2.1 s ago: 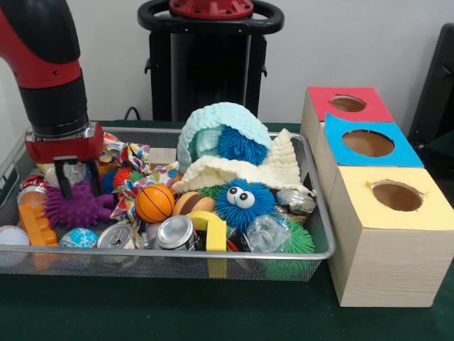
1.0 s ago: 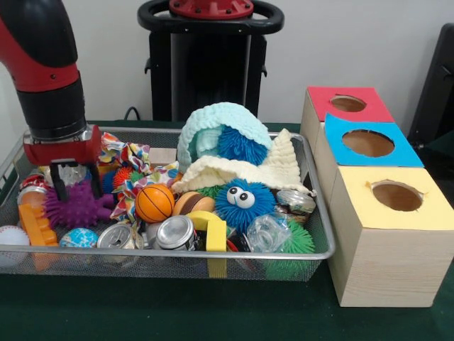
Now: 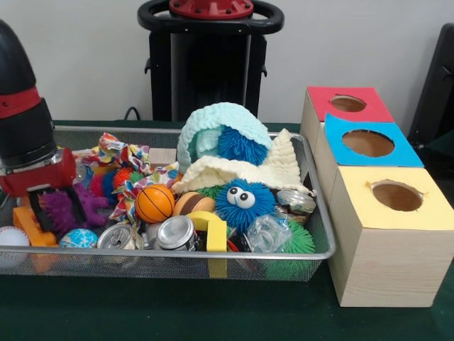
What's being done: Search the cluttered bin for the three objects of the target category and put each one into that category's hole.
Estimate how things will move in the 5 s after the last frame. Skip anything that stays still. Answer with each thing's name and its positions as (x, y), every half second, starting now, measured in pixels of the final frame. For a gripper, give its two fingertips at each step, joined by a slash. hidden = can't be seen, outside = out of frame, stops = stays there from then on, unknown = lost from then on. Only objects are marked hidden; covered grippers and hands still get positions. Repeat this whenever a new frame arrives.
crushed clear bottle with blue label: (70, 173) (70, 173) (70, 173) (70, 173) (70, 173) (70, 173) (70, 173) (70, 172) (72, 175) (70, 180) (75, 183)
gripper: (75, 227)/(50, 233) (85, 221)/(58, 228) (148, 153)/(118, 160) (152, 136)/(123, 142) (132, 149)/(105, 153) (108, 169)/(81, 172) (78, 181)/(51, 183) (65, 183)/(38, 184) (80, 191)/(55, 192) (84, 197)/(59, 199) (80, 203)/(58, 204)

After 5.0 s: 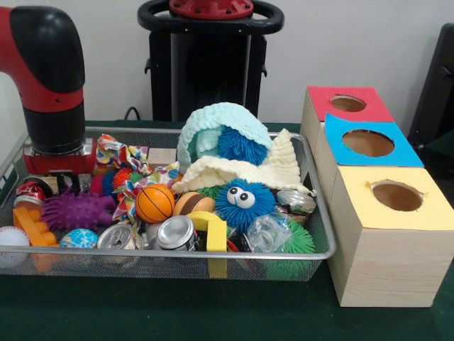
purple spiky rubber toy: (77, 210) (75, 209) (69, 186) (58, 143) (58, 125) (73, 127) (83, 128) (92, 130) (96, 133) (91, 136) (85, 134)
colorful polka-dot cloth: (129, 170) (128, 171) (128, 169) (128, 163) (128, 161) (133, 160) (136, 160) (138, 159) (138, 161) (136, 164) (134, 165)
crushed clear bottle with blue label: (75, 183) (75, 180) (75, 171) (76, 160) (74, 155) stops
gripper: (70, 205)/(70, 205) (65, 202)/(65, 202) (66, 172)/(66, 172) (58, 134)/(58, 134) (58, 111)/(58, 111) (72, 112)/(72, 112) (82, 113)/(82, 113) (91, 115)/(91, 115) (96, 117)/(96, 117) (90, 120)/(90, 120) (86, 118)/(86, 118)

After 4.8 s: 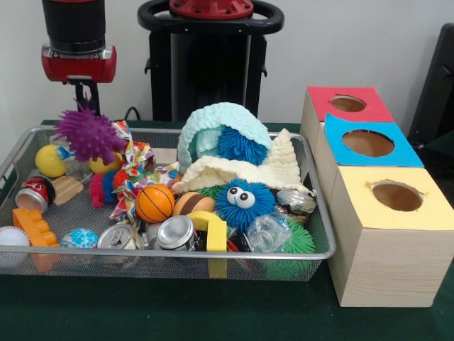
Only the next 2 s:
purple spiky rubber toy: (89, 135) (79, 134) (67, 143) (60, 158) (60, 164)
gripper: (88, 119)/(88, 119) (77, 118)/(77, 118) (67, 125)/(67, 125) (59, 141)/(59, 141) (59, 145)/(59, 145)

